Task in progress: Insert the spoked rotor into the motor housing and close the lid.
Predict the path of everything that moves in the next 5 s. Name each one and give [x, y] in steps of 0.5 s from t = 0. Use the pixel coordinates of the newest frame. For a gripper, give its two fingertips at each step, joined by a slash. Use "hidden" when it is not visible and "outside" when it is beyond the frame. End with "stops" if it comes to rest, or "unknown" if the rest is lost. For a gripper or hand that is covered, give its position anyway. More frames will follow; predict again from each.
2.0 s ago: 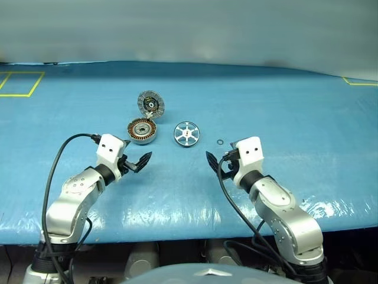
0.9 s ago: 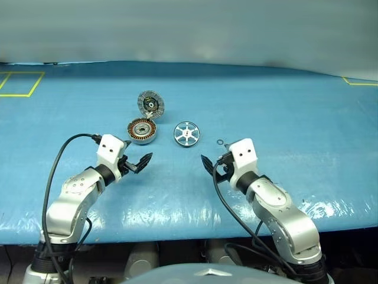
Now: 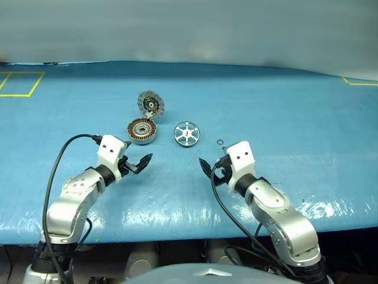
round motor housing with copper coils: [142, 131] [142, 131] [142, 131] [142, 131] [141, 131] [141, 131] [140, 131] [138, 137] [142, 153] [149, 164] [154, 165]
round silver motor lid: [151, 105] [151, 105] [152, 104] [151, 104] [150, 104] [149, 104] [148, 105] [146, 109] [147, 122] [155, 131] [163, 133]
left gripper: [132, 142]/[152, 153] [132, 142]/[152, 153] [132, 130]/[152, 147] [140, 126]/[143, 148] [141, 125]/[135, 149] [143, 125]/[135, 150] [142, 122]/[138, 145] [140, 127]/[135, 150] [145, 143]/[140, 167] [152, 153]/[146, 178] [157, 153]/[152, 183]
right gripper: [199, 158]/[222, 147] [198, 157]/[221, 146] [197, 157]/[220, 146] [193, 155]/[215, 144] [189, 158]/[211, 146] [187, 161]/[209, 149] [186, 161]/[207, 149] [185, 159]/[208, 148] [183, 160]/[205, 150] stops

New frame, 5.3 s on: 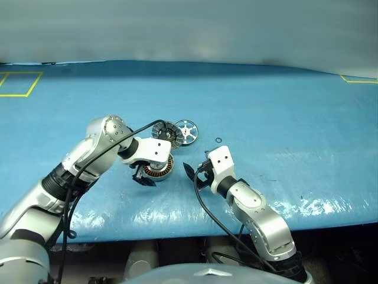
left gripper: [161, 154]/[156, 186] [165, 149]/[168, 179] [161, 152]/[178, 174] [153, 157]/[174, 174] [144, 161]/[166, 178] [139, 163]/[160, 179] [135, 163]/[157, 178] [133, 165]/[154, 180] [132, 170]/[149, 180] [135, 172]/[143, 177] [137, 175]/[140, 176]
right gripper: [183, 162]/[204, 151] [195, 154]/[217, 148] [205, 145]/[225, 144] [209, 145]/[223, 145] [212, 149]/[219, 148] [195, 156]/[200, 153] [160, 163]/[165, 159] [150, 164]/[153, 161] [151, 165]/[155, 161] [150, 166]/[157, 160] [150, 167]/[159, 160]

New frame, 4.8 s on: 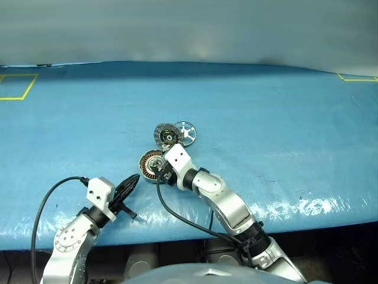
left gripper: [138, 174]/[140, 175] [137, 175]/[139, 177] [136, 176]/[138, 177] [136, 177]/[138, 178] [136, 177]/[138, 178] [136, 177]/[138, 179] [136, 178]/[138, 179] [137, 177]/[139, 178] [138, 174]/[141, 176] [140, 180]/[142, 182] [141, 181]/[143, 183]
right gripper: [150, 167]/[159, 159] [151, 165]/[158, 159] [154, 160]/[156, 158] [154, 161]/[156, 159] [154, 163]/[156, 162] [154, 164]/[156, 162] [154, 164]/[156, 162] [169, 160]/[171, 158] [204, 150]/[207, 147] [194, 145]/[201, 138] [187, 144]/[194, 137]

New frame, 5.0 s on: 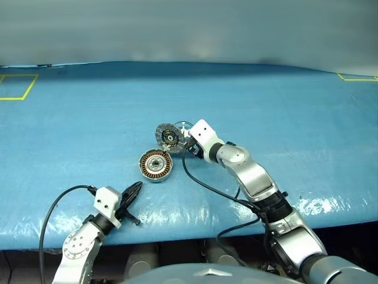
spoked rotor: [184, 134] [183, 133] [188, 137] [194, 142] [197, 151] [183, 166] [168, 165] [156, 157] [157, 162] stops
left gripper: [141, 181]/[143, 183] [142, 178]/[145, 180] [143, 178]/[145, 180] [143, 178]/[145, 180] [143, 177]/[145, 179] [142, 175]/[145, 177] [142, 174]/[144, 175] [141, 171]/[144, 173] [142, 171]/[144, 173] [141, 173]/[143, 175] [138, 175]/[141, 177]
right gripper: [187, 144]/[194, 137] [185, 141]/[193, 136] [190, 145]/[195, 140] [196, 149]/[199, 146] [200, 158]/[202, 156] [190, 172]/[192, 169] [176, 171]/[178, 168] [164, 162]/[166, 159] [165, 166]/[167, 164] [163, 170]/[168, 163] [167, 157]/[176, 145]

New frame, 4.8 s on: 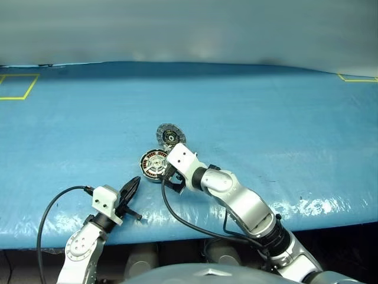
round silver motor lid: [171, 138] [171, 138] [171, 138] [171, 138] [157, 154] [155, 162] stops
right gripper: [158, 176]/[169, 161] [181, 130]/[187, 122] [205, 104]/[207, 102] [179, 129]/[181, 127] [159, 148]/[161, 146] [154, 163]/[155, 161] [145, 161]/[157, 155] [140, 160]/[158, 152] [143, 165]/[160, 156] stops

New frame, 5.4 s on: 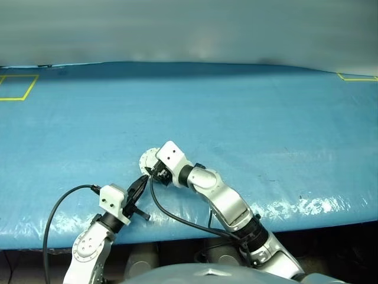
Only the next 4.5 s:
round motor housing with copper coils: [156, 166] [158, 165] [159, 164] [159, 164] [159, 164] [159, 164] [160, 164] [163, 164] stops
round silver motor lid: [156, 163] [158, 162] [159, 162] [159, 162] [159, 162] [159, 162] [161, 162] [163, 162] stops
left gripper: [146, 175]/[149, 176] [147, 174]/[149, 176] [145, 171]/[147, 173] [133, 144]/[136, 146] [143, 147]/[144, 149] [147, 149]/[148, 152] [149, 151]/[150, 153] [153, 152]/[154, 155] stops
right gripper: [145, 167]/[160, 157] [147, 166]/[162, 156] [148, 165]/[163, 156] [148, 164]/[163, 156] [148, 164]/[163, 156] [148, 164]/[163, 156] [149, 164]/[164, 155] [152, 164]/[168, 156] [168, 165]/[184, 161] [174, 164]/[181, 162]

